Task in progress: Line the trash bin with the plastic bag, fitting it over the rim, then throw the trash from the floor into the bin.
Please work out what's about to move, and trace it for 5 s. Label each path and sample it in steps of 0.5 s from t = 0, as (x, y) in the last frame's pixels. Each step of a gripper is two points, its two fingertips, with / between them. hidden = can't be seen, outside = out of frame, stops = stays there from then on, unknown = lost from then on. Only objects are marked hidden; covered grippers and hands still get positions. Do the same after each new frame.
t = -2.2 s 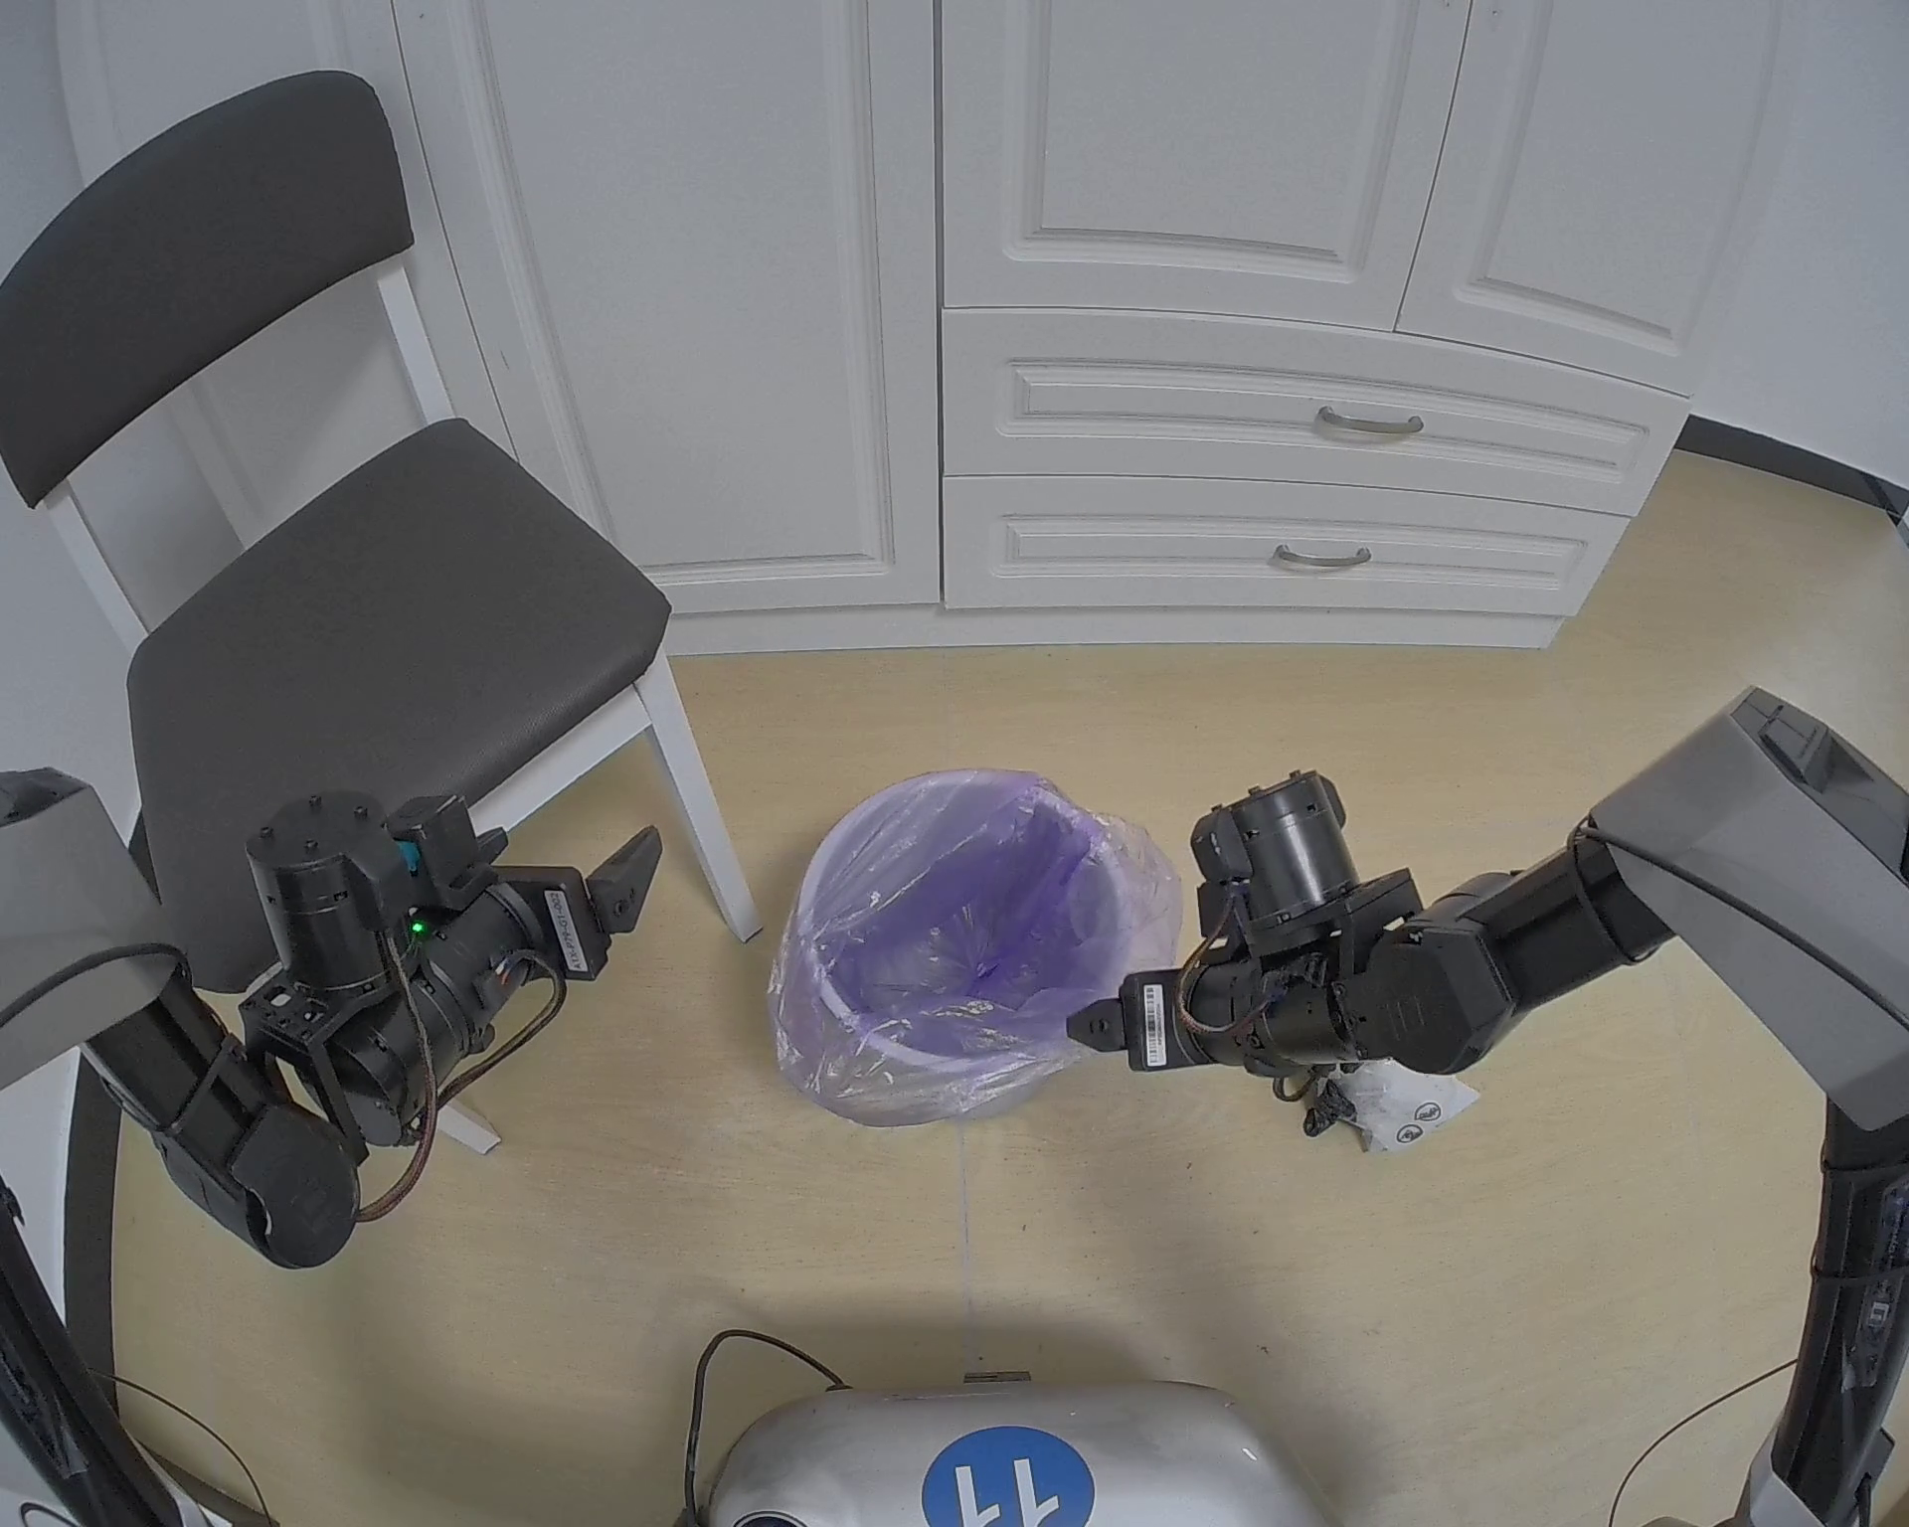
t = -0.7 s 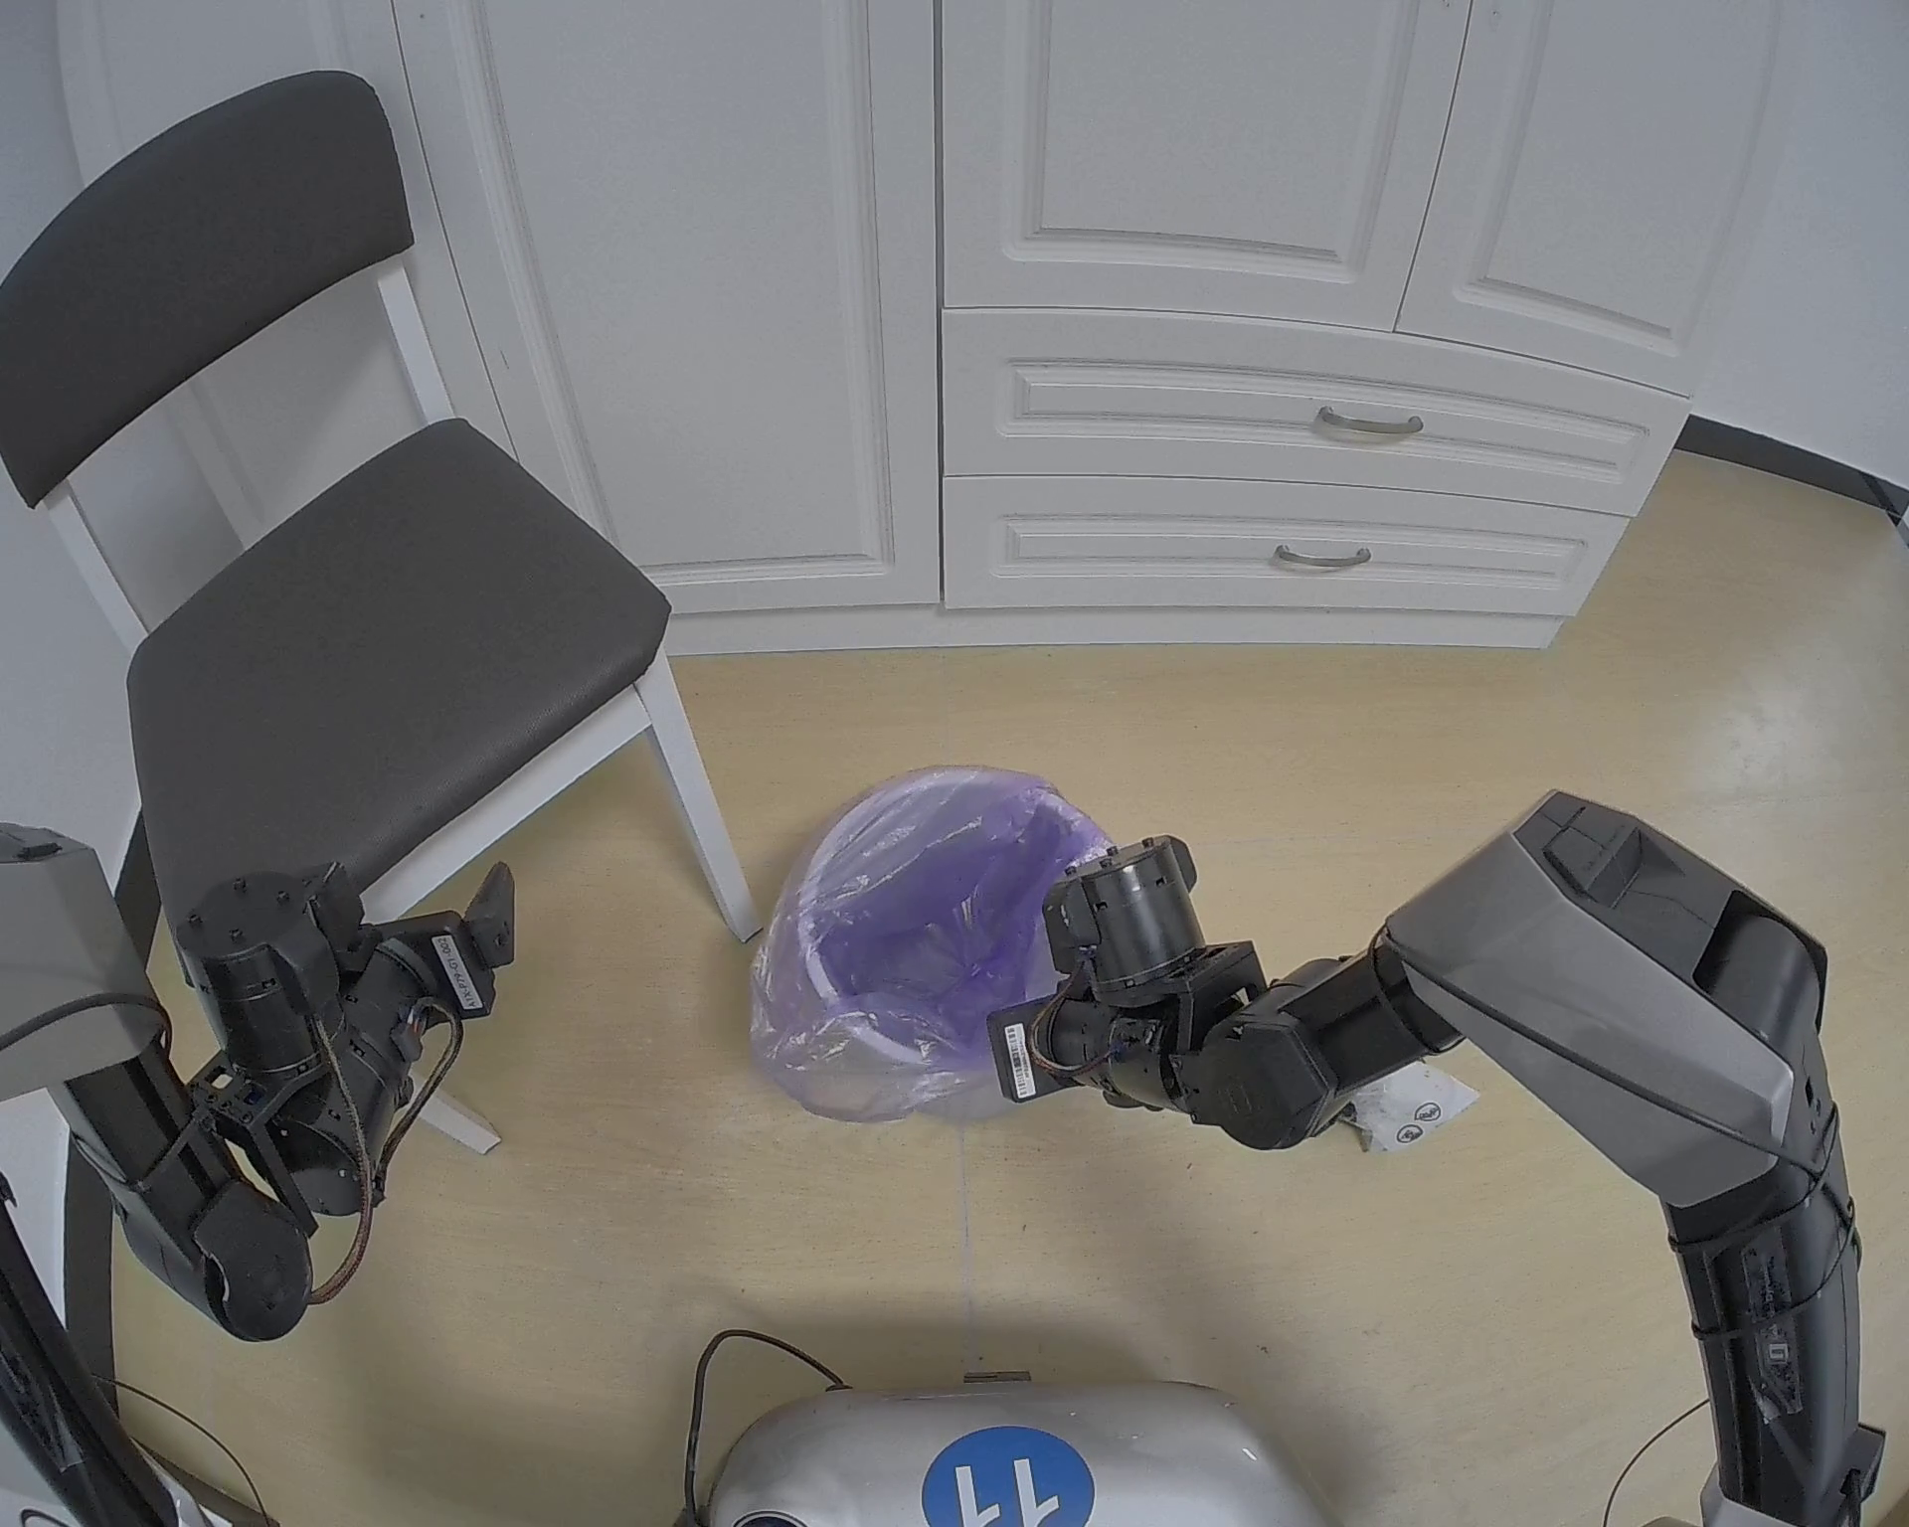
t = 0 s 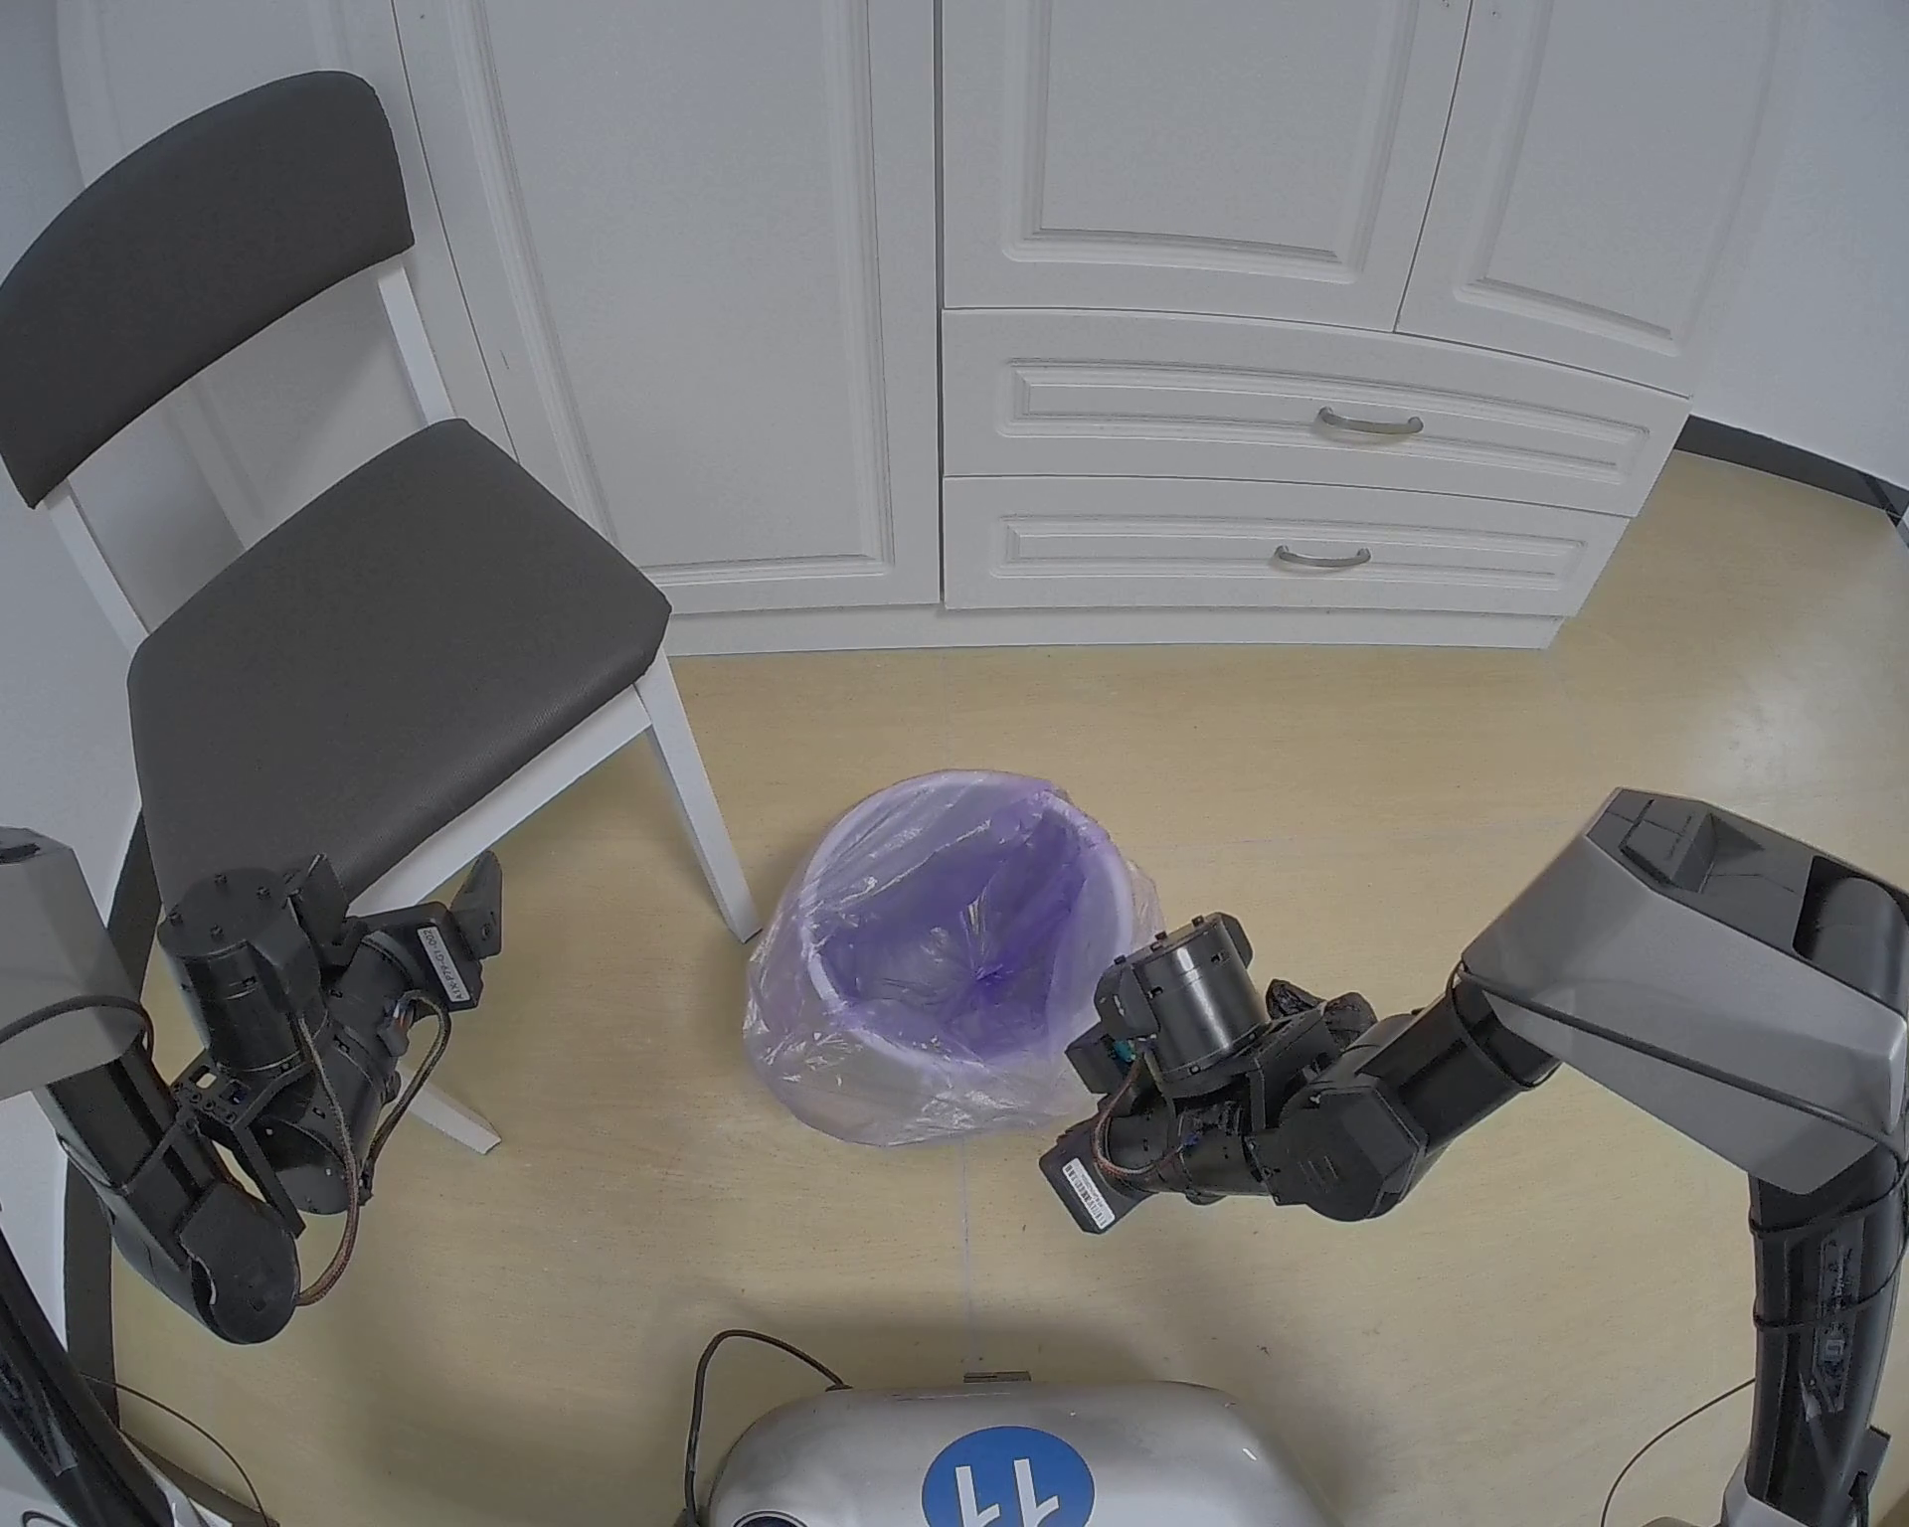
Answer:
robot's left gripper: (349, 901)/(490, 871) (350, 903)/(491, 873) (352, 911)/(494, 883) (363, 922)/(516, 913) (390, 948)/(551, 952) (400, 907)/(567, 912) (388, 883)/(557, 890) (380, 879)/(548, 883) (365, 878)/(528, 880) (367, 892)/(526, 884) (356, 914)/(510, 900)
robot's right gripper: (1068, 1142)/(1074, 1137) (1057, 1132)/(1063, 1129) (1040, 1212)/(1142, 1128) (1119, 1150)/(1231, 1051) (1160, 1131)/(1279, 1028) (1215, 1107)/(1340, 1005) (1200, 1079)/(1329, 977) (1166, 1151)/(1288, 1041) (1088, 1167)/(1201, 1057) (1061, 1105)/(1156, 998) (1065, 1063)/(1151, 971)

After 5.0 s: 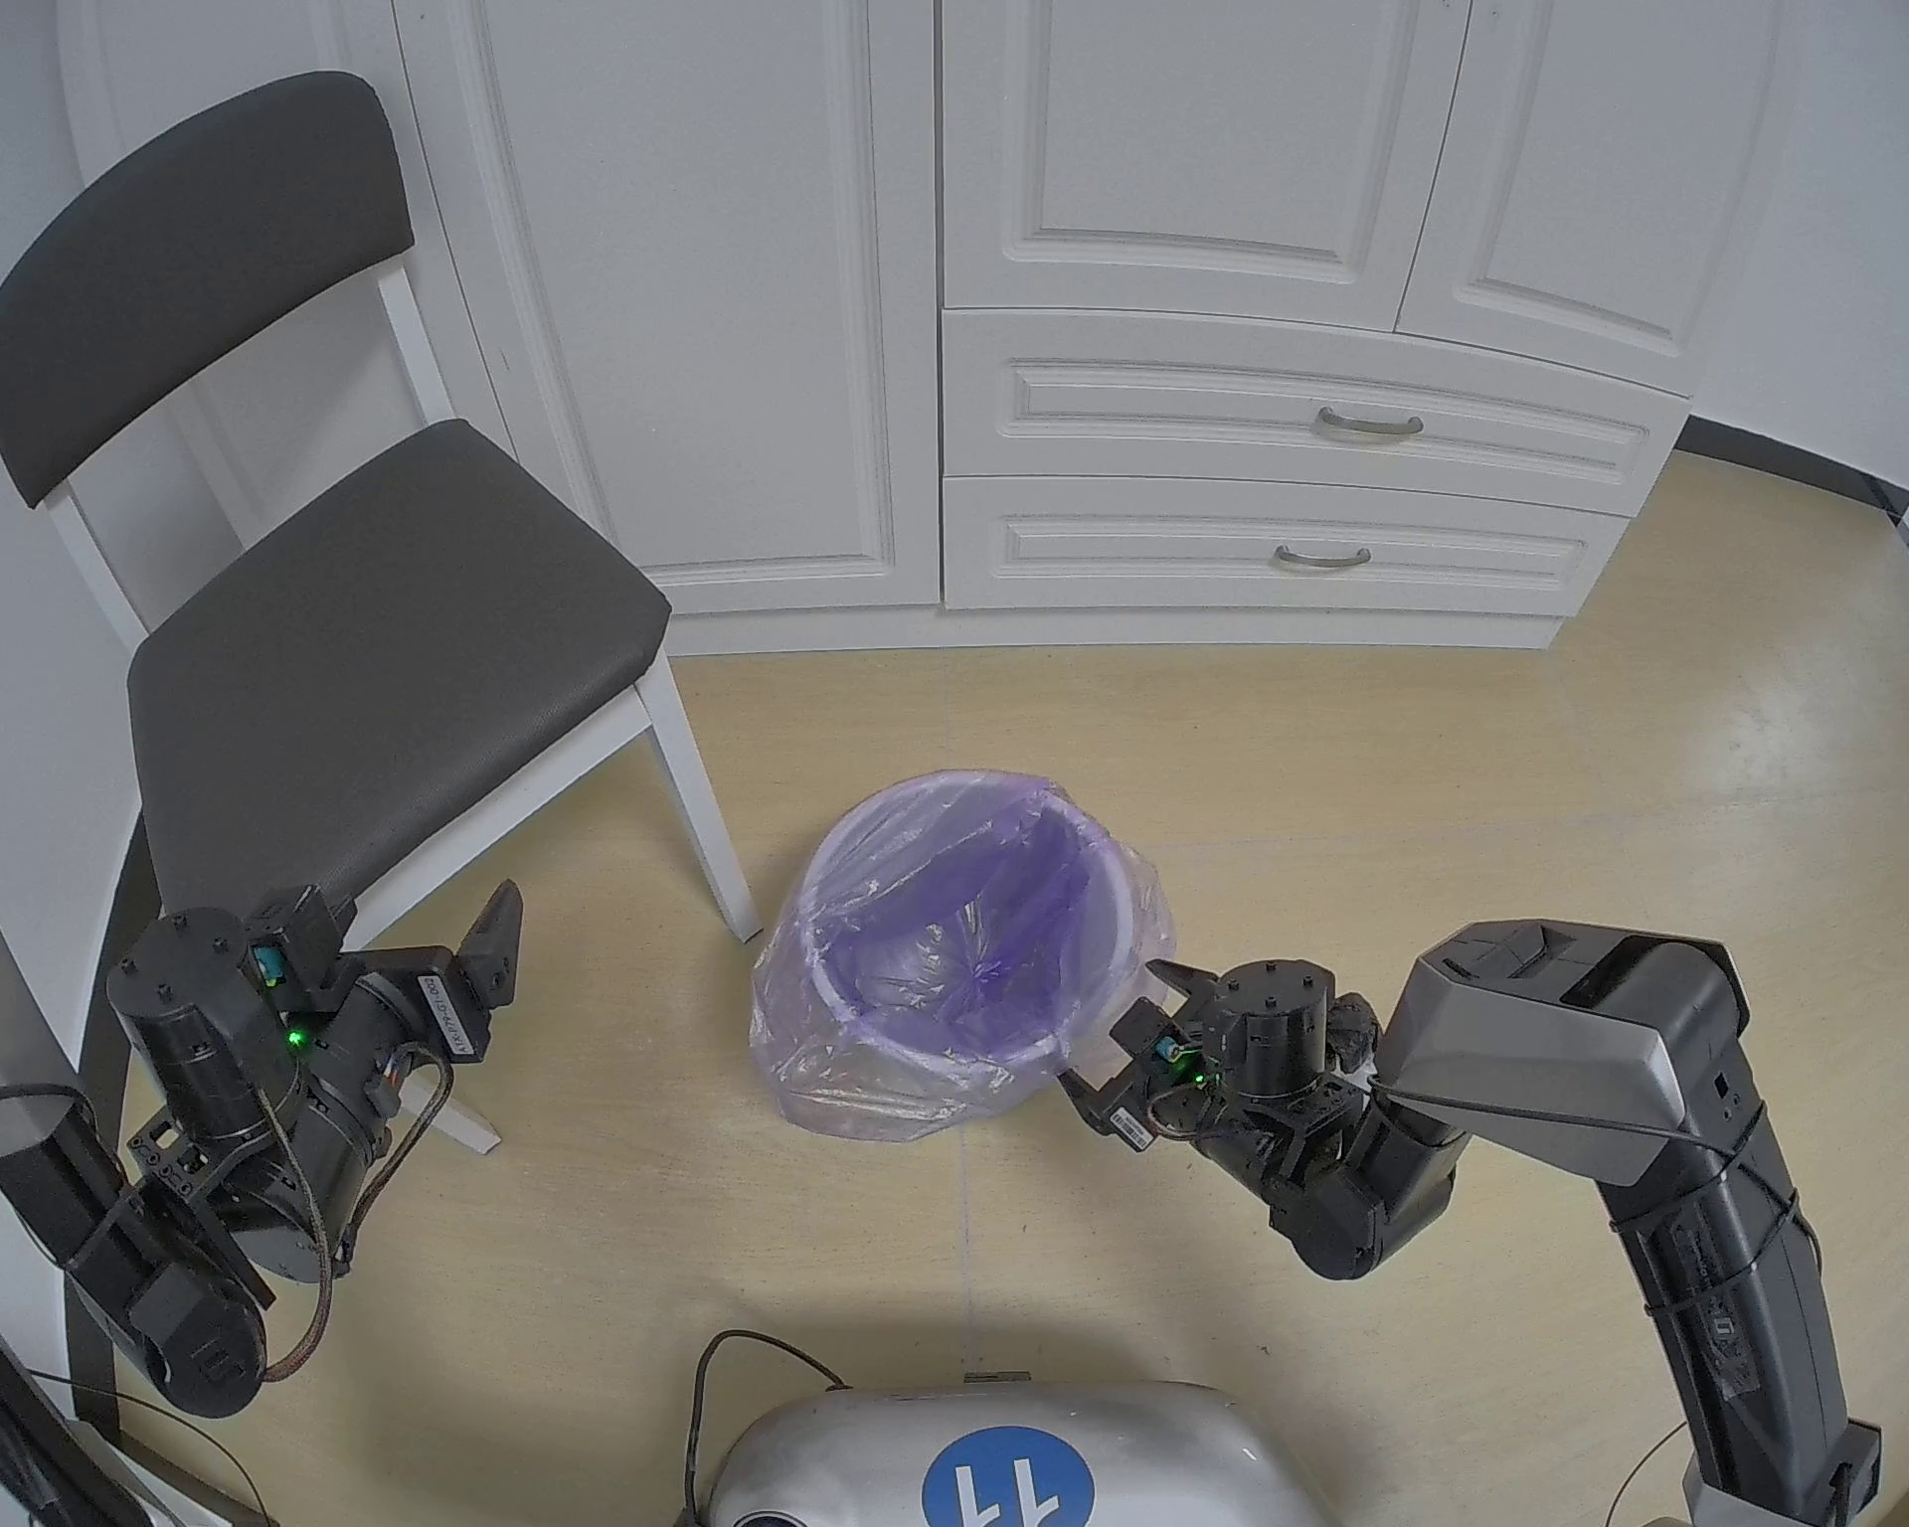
robot's left gripper: (356, 914)/(510, 900) (356, 917)/(509, 901) (378, 929)/(531, 914) (457, 916)/(611, 907) (525, 898)/(682, 901) (546, 904)/(706, 911) (574, 933)/(738, 951) (609, 939)/(774, 964) (740, 807)/(907, 833) (814, 869)/(958, 898) (765, 882)/(901, 907)
robot's right gripper: (1065, 1063)/(1151, 971) (1105, 1053)/(1109, 1048) (1107, 1025)/(1111, 1020) (1132, 1001)/(1137, 997) (1096, 1054)/(1177, 984) (1186, 1058)/(1280, 987) (1261, 919)/(1371, 858) (1317, 981)/(1432, 942) (1408, 940)/(1534, 903) (1446, 915)/(1575, 876) (1455, 896)/(1586, 857)

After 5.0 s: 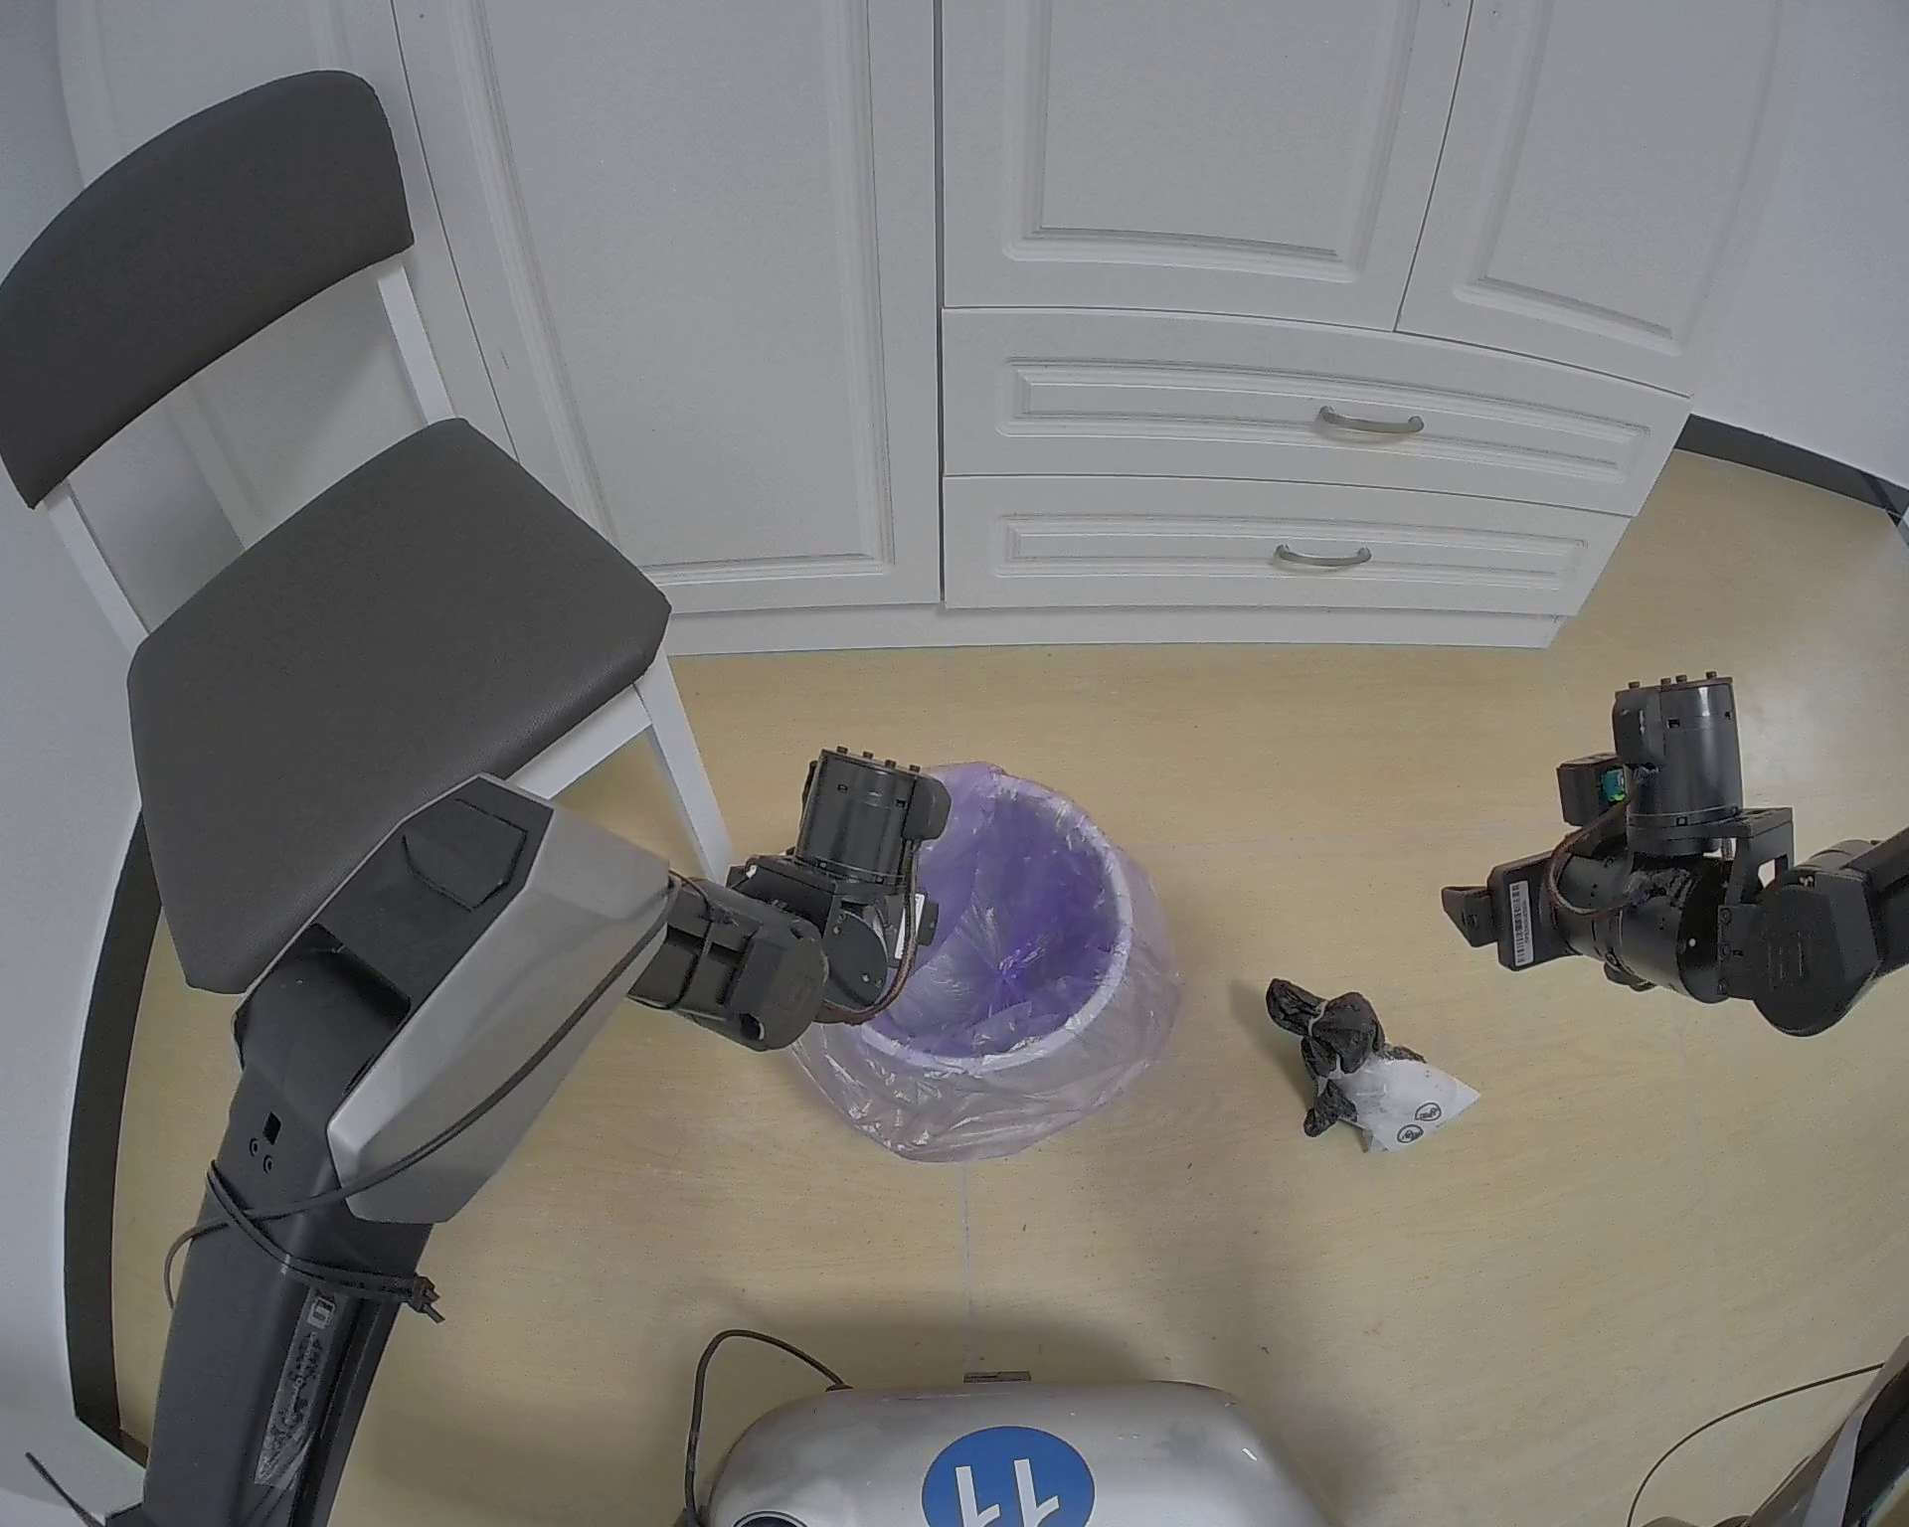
robot's left gripper: (765, 882)/(901, 907) (711, 903)/(846, 929) (674, 883)/(810, 902) (635, 862)/(769, 876) (722, 882)/(860, 897) (697, 893)/(825, 903) (649, 906)/(776, 904) (656, 880)/(786, 865) (639, 886)/(767, 870) (667, 899)/(788, 885) (661, 907)/(780, 892)
robot's right gripper: (1455, 896)/(1586, 857) (1458, 893)/(1589, 854) (1456, 897)/(1587, 858) (1455, 905)/(1586, 863) (1428, 932)/(1560, 883) (1420, 942)/(1553, 892) (1419, 945)/(1552, 894) (1416, 949)/(1549, 897) (1414, 954)/(1547, 901) (1409, 960)/(1540, 909) (1409, 966)/(1539, 915)

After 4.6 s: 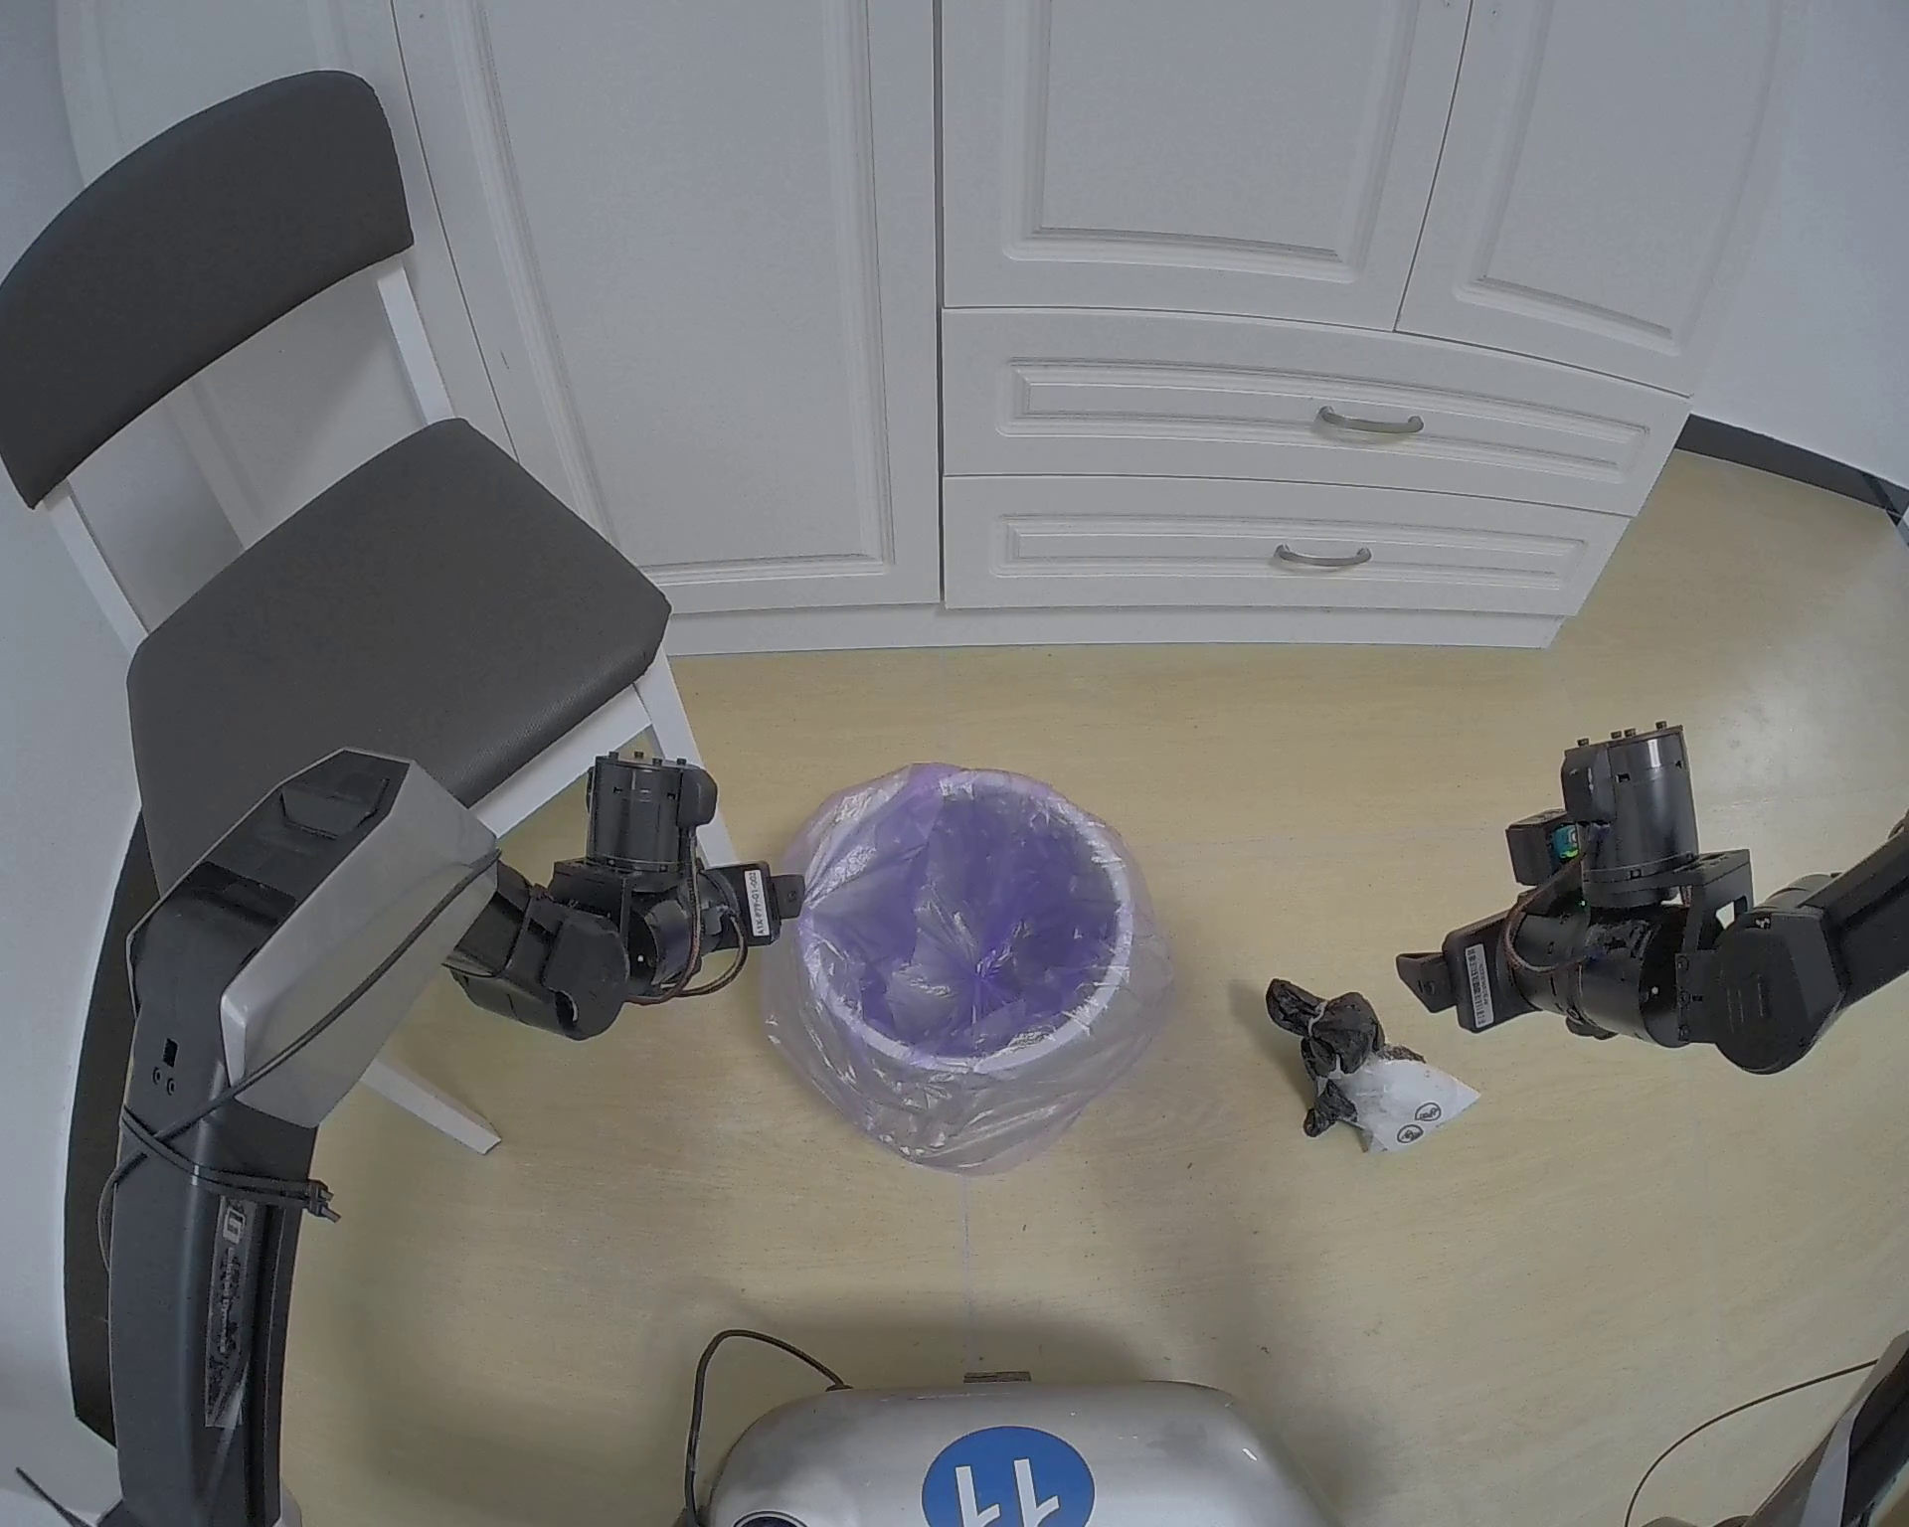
robot's left gripper: (673, 904)/(794, 891) (658, 908)/(775, 893) (679, 921)/(794, 908) (678, 967)/(788, 956) (634, 1020)/(739, 1036) (646, 1016)/(726, 1076) (674, 995)/(755, 1047) (775, 1012)/(850, 1074) (789, 1007)/(793, 1010) (808, 1009)/(812, 1012) (802, 1032)/(847, 1064)
robot's right gripper: (1410, 962)/(1540, 910) (1409, 967)/(1538, 916) (1406, 974)/(1535, 923) (1401, 990)/(1528, 936) (1399, 1003)/(1526, 947) (1398, 1019)/(1524, 958) (1395, 1025)/(1520, 962) (1395, 1033)/(1519, 968) (1395, 1035)/(1519, 970) (1384, 1052)/(1507, 986) (1382, 1061)/(1503, 994)

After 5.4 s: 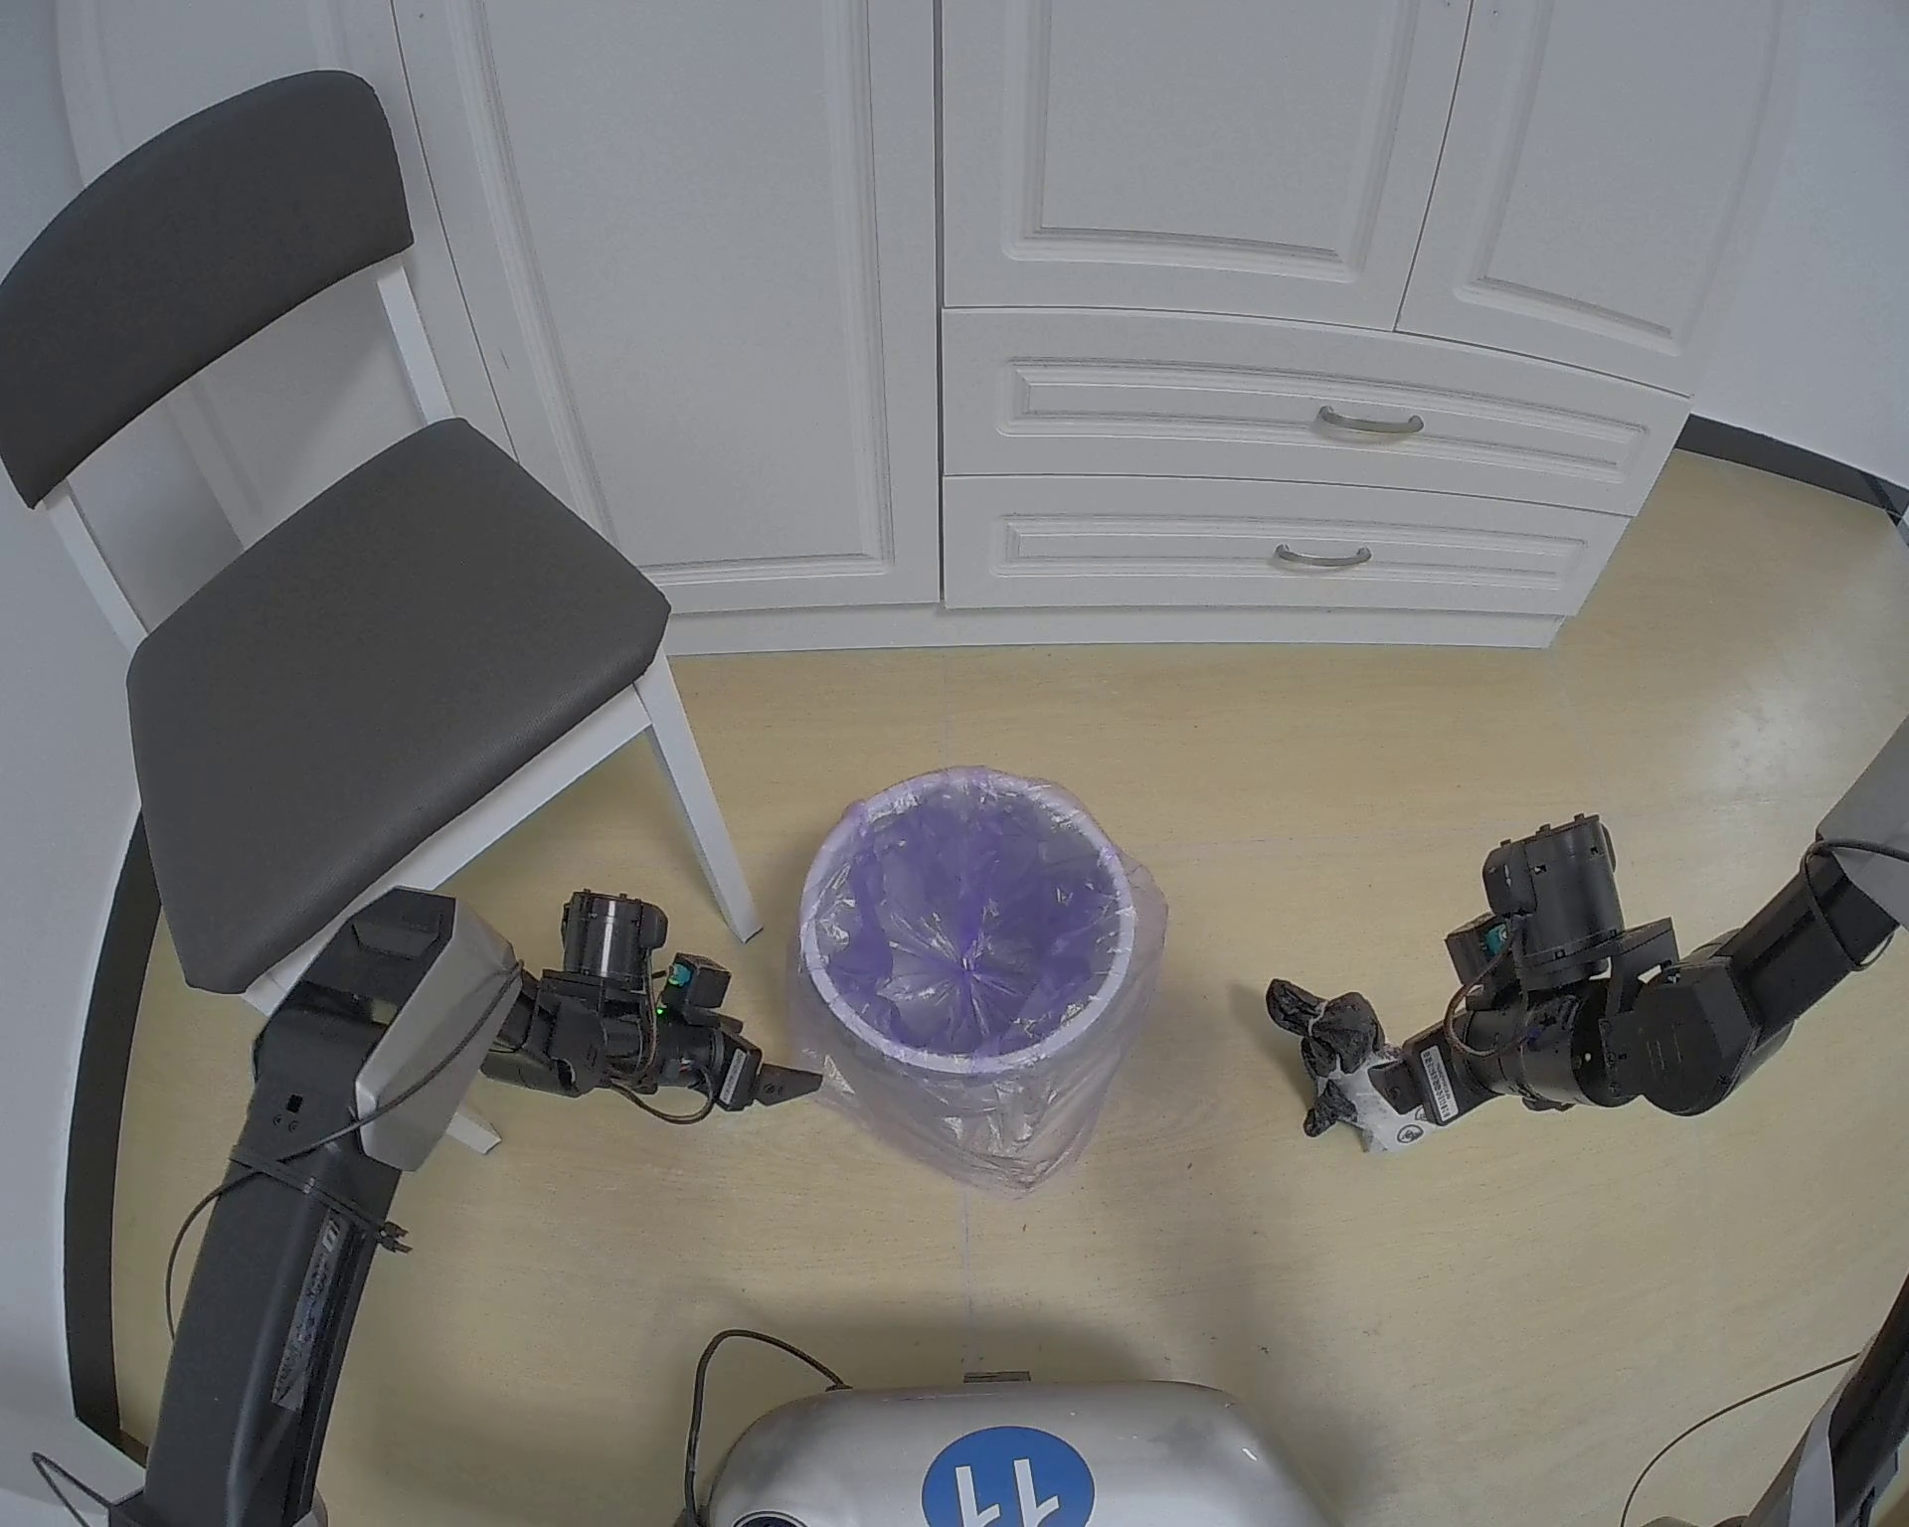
robot's left gripper: (738, 1034)/(814, 1083) (632, 1071)/(731, 1133) (570, 1048)/(689, 1125) (569, 1004)/(721, 1059) (483, 903)/(645, 954) (461, 901)/(616, 947) (452, 874)/(606, 919) (444, 868)/(597, 910) (442, 874)/(594, 923) (449, 880)/(601, 929) (453, 893)/(604, 943)
robot's right gripper: (1383, 1072)/(1503, 1002) (1397, 1067)/(1518, 994) (1421, 1033)/(1545, 958) (1451, 991)/(1578, 918) (1464, 954)/(1593, 889) (1467, 920)/(1592, 879) (1438, 956)/(1554, 936) (1354, 965)/(1451, 976) (1332, 1021)/(1419, 1039) (1319, 1061)/(1410, 1069) (1359, 1084)/(1365, 1084)

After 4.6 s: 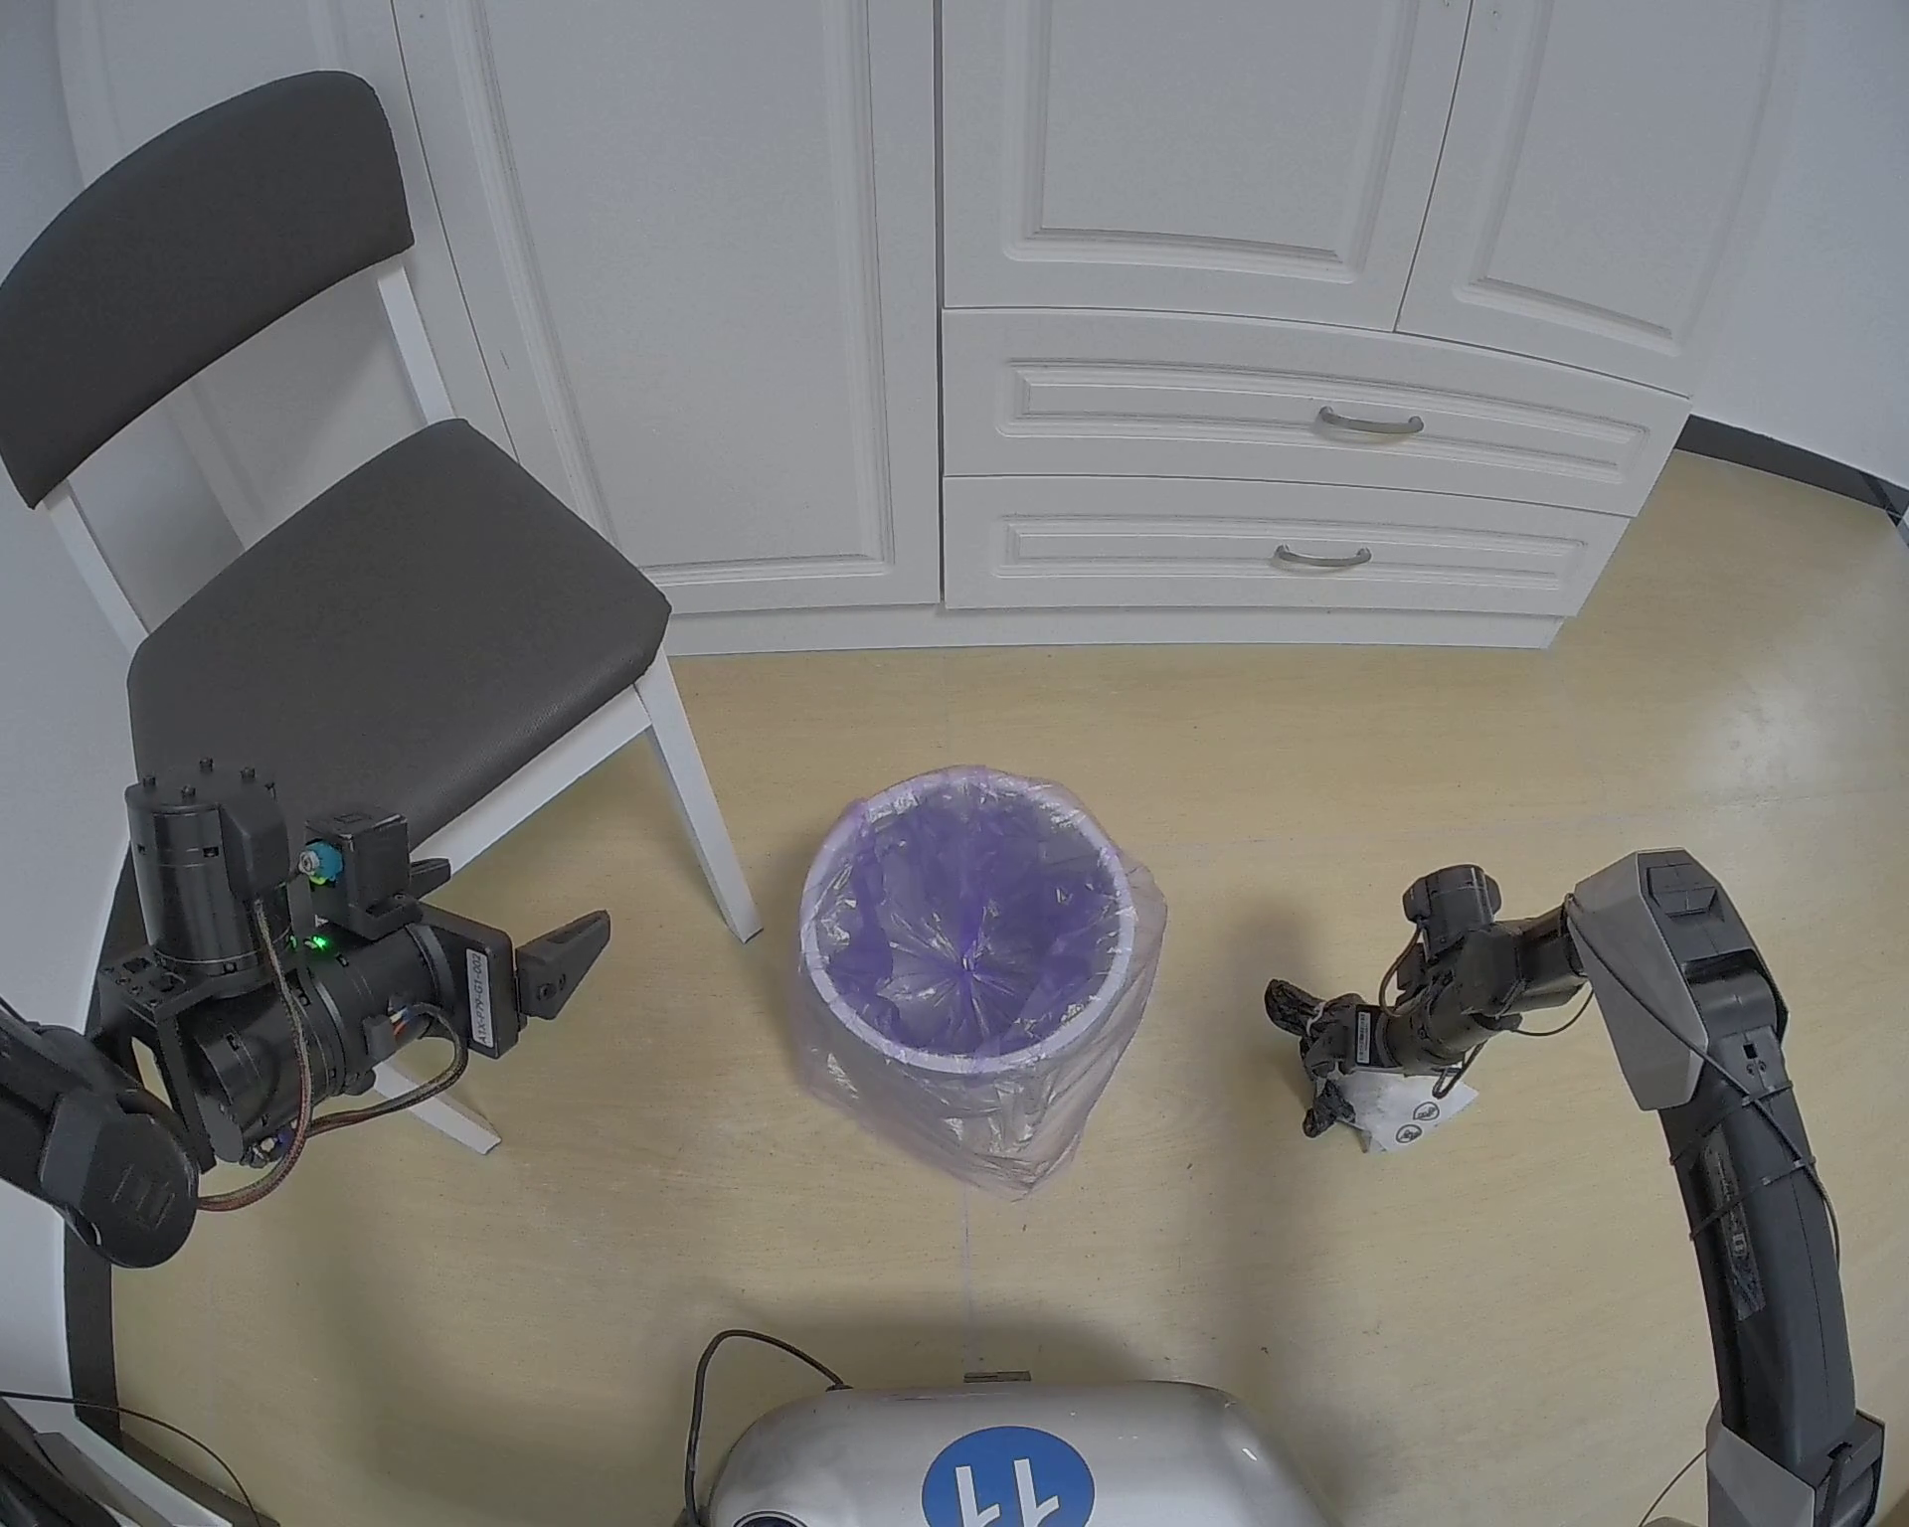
crumpled black and white wrapper: (1366, 1071) (1324, 1074) stops
robot's left gripper: (450, 881)/(602, 930) (457, 889)/(608, 937) (475, 800)/(627, 845) (488, 851)/(637, 899) (458, 802)/(611, 847) (442, 774)/(597, 819) (436, 763)/(591, 807) (427, 752)/(584, 795) (425, 746)/(583, 790) (429, 755)/(585, 799) (442, 775)/(598, 820)
robot's right gripper: (1316, 1063)/(1406, 1070) (1362, 1086)/(1367, 1087) (1375, 1084)/(1379, 1084) (1390, 1039)/(1394, 1039) (1408, 952)/(1414, 952) (1426, 852)/(1431, 851) (1397, 778)/(1404, 777) (1276, 754)/(1284, 753) (1256, 900)/(1350, 874) (1280, 948)/(1389, 931) (1258, 1001)/(1357, 999)

